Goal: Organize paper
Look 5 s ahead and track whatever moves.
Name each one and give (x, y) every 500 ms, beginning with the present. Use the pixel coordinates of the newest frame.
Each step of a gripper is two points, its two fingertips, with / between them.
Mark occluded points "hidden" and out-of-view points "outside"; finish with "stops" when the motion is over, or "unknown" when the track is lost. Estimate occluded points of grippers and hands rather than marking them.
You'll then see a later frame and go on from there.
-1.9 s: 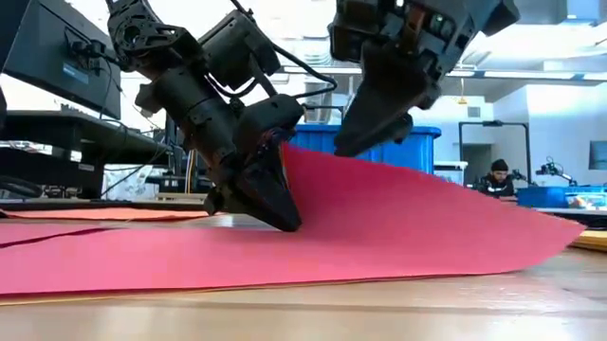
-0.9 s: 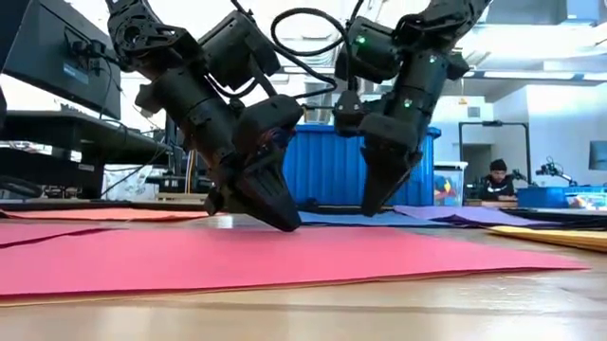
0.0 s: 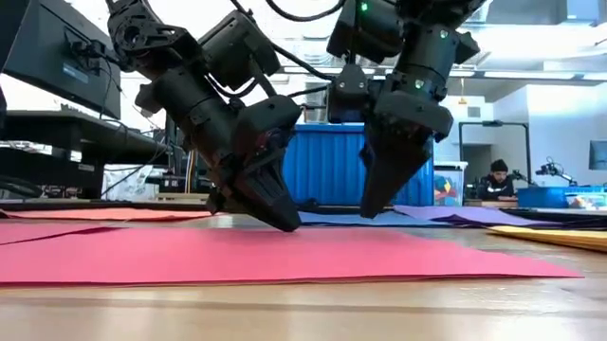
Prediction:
red paper sheet: (247, 254) (247, 254) (247, 255) (250, 255) (263, 250) (257, 254) (237, 262) (226, 268) stops
yellow paper sheet: (249, 257) (249, 257) (249, 258) (249, 259) (249, 259) (249, 260) (238, 266) (228, 272) stops
right gripper: (365, 217)/(371, 215) (380, 227)/(385, 225) (380, 231)/(386, 229) (383, 214)/(388, 212) (367, 194)/(372, 192) (368, 208)/(373, 207) (373, 227)/(378, 225) (370, 230)/(374, 227) (371, 228)/(376, 225) (373, 225)/(378, 223) (363, 218)/(371, 219)

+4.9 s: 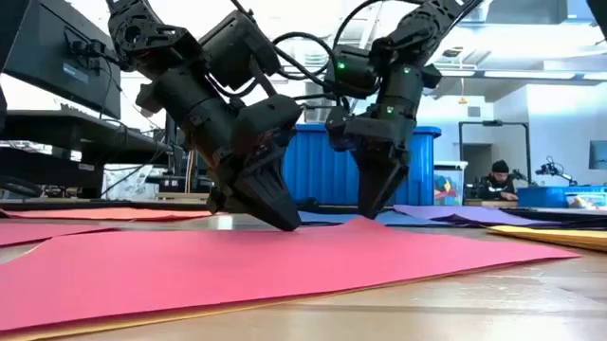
red paper sheet: (228, 266) (228, 266) (228, 266) (228, 266) (228, 266) (234, 263) (270, 244) (309, 208) (305, 202) (299, 196) (286, 188)
yellow paper sheet: (230, 270) (230, 270) (230, 270) (230, 270) (230, 270) (233, 269) (243, 265) stops
left gripper: (293, 230)/(298, 224) (293, 230)/(298, 224) (293, 230)/(298, 224) (293, 230)/(298, 224) (293, 230)/(298, 224) (291, 230)/(296, 224) (286, 197)/(289, 192) (300, 68)/(295, 73) (302, 104)/(295, 110) (307, 131)/(298, 128) (328, 101)/(322, 99)
right gripper: (364, 218)/(371, 219) (358, 217)/(369, 220) (351, 216)/(368, 221) (345, 211)/(361, 220) (342, 211)/(355, 218) (355, 215)/(361, 213) (370, 186)/(375, 181) (375, 100)/(380, 96) (368, 88)/(375, 84) (362, 76)/(371, 75) (373, 62)/(395, 67)

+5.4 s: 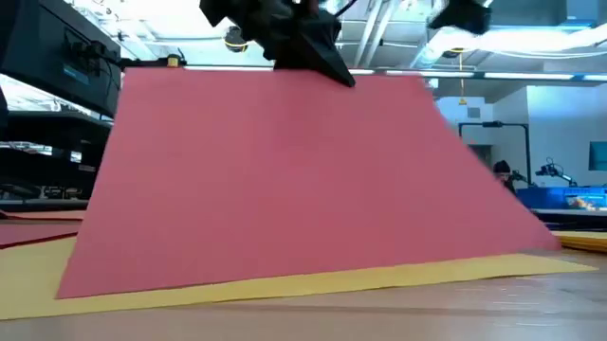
red paper sheet: (283, 180) (274, 195) (257, 203) (273, 203) (285, 207) (333, 186) (351, 153) (354, 135) (352, 120) (364, 111) (334, 116)
left gripper: (353, 84)/(346, 83) (338, 107)/(333, 106) (327, 115)/(322, 114) (333, 108)/(323, 111) (333, 108)/(309, 121) (298, 86)/(275, 99) (292, 40)/(276, 63) (305, 27)/(292, 54) (322, 28)/(309, 44) (350, 29)/(333, 40) (358, 53)/(336, 68)
right gripper: (429, 27)/(453, 27) (476, 27)/(503, 25) (465, 100)/(481, 93) (431, 176)/(438, 174) (414, 173)/(421, 170) (408, 118)/(415, 114) (401, 77)/(407, 74) (392, 55)/(399, 52) (381, 35)/(387, 32) (368, 17)/(374, 14) (371, 10)/(379, 10)

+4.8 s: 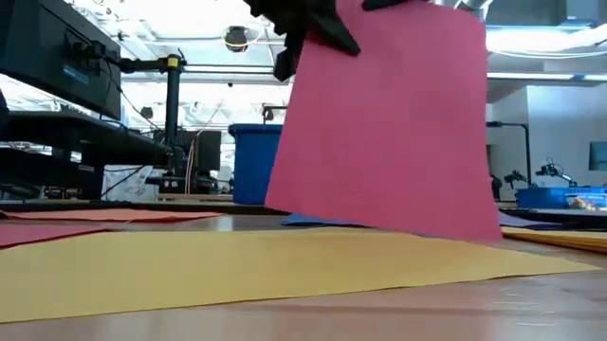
red paper sheet: (389, 119) (253, 111) (116, 103) (45, 150) (25, 203) (18, 209) (14, 225) (17, 230) stops
left gripper: (358, 53)/(336, 68) outside outside outside outside outside outside outside (52, 201)/(42, 197) (50, 216)/(42, 213) (39, 222)/(31, 220)
right gripper: (364, 9)/(371, 6) (382, 13)/(391, 17) (399, 17)/(412, 29) (400, 21)/(405, 47) (378, 36)/(377, 75) (339, 70)/(342, 112) (306, 97)/(314, 141) (250, 96)/(264, 133) (257, 115)/(273, 155) (257, 113)/(273, 153) (261, 116)/(277, 155)

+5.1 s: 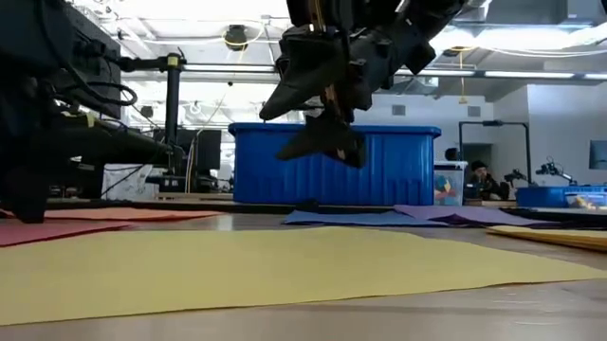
yellow paper sheet: (254, 269) (254, 269) (254, 269) (254, 269) (265, 265) (279, 260) (341, 250) (476, 104) (564, 180) (548, 184) (531, 189)
left gripper: (36, 223)/(27, 221) (28, 188)/(19, 185) (148, 135)/(141, 133) (235, 210)/(228, 208) (266, 234)/(259, 233) (284, 245)/(276, 244) (276, 237)/(269, 235) (257, 122)/(251, 120) (257, 122)/(251, 120) (345, 92)/(332, 109) (432, 63)/(413, 97)
right gripper: (262, 117)/(278, 156) (285, 108)/(303, 148) (463, 157)/(477, 167) (429, 198)/(448, 224) (436, 179)/(450, 210) (453, 147)/(460, 178) (465, 190)/(472, 188) (598, 76)/(602, 81) outside outside outside

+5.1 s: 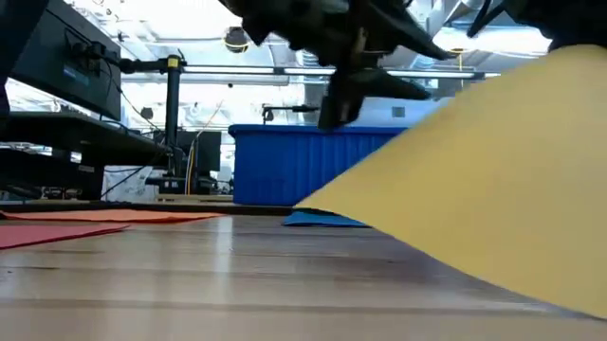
yellow paper sheet: (527, 189) (534, 186) (532, 186) (489, 169) (490, 166) (495, 153) (538, 147) (592, 143) (593, 159) (589, 176) (589, 191)
left gripper: (450, 57)/(430, 95) (457, 107)/(440, 137) (447, 115)/(432, 142) (448, 83)/(434, 96) (455, 101)/(448, 103) (465, 96)/(461, 98) outside outside outside outside outside
right gripper: outside outside outside (573, 95)/(578, 88) (547, 61)/(554, 55) outside outside outside outside outside outside

